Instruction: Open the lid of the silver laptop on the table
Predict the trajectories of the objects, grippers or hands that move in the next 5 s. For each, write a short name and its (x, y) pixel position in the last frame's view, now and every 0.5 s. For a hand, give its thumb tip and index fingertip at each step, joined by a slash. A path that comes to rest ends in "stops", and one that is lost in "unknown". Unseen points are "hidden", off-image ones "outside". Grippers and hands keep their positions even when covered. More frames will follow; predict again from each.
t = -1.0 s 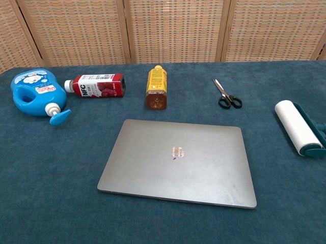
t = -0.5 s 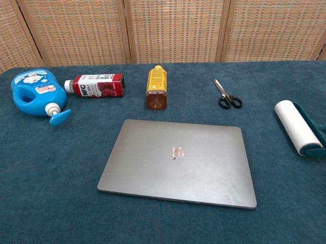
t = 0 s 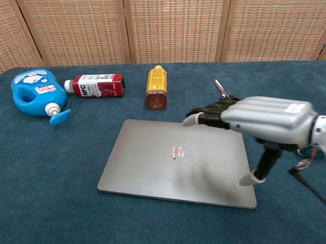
silver laptop: (178, 162) (178, 162) (178, 162) (178, 160) (179, 150) (183, 132) (187, 124) (187, 121) (188, 121) (189, 118) (195, 113)
left robot hand: outside outside outside outside outside outside outside (34, 108)/(77, 116) (92, 127)/(121, 143) (118, 139)/(139, 155) (125, 144)/(143, 161)
right robot hand: (241, 182)/(183, 124) (184, 204)/(135, 156) (173, 207)/(127, 160) (168, 203)/(126, 159) (168, 175)/(126, 140) (179, 113)/(145, 77) (187, 92)/(159, 58) (188, 89)/(161, 52) (188, 88)/(160, 51) (191, 83)/(164, 47) (207, 72)/(181, 36)

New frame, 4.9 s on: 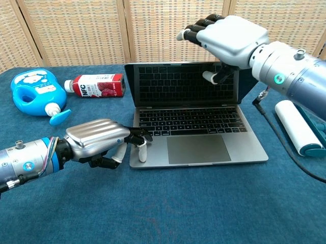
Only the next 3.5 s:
silver laptop: (194, 114) (201, 108) (202, 104) (201, 101) stops
left robot hand: (124, 144)/(143, 161) (126, 146)/(144, 162) (126, 146)/(144, 163) (127, 145)/(145, 163) (127, 145)/(145, 163) (128, 145)/(145, 163) (120, 138)/(143, 153) (65, 147)/(99, 98)
right robot hand: (204, 74)/(177, 39) (222, 62)/(198, 27) (240, 54)/(218, 20) (250, 48)/(231, 12) (256, 43)/(238, 6) (260, 42)/(242, 2) (259, 43)/(248, 0) outside

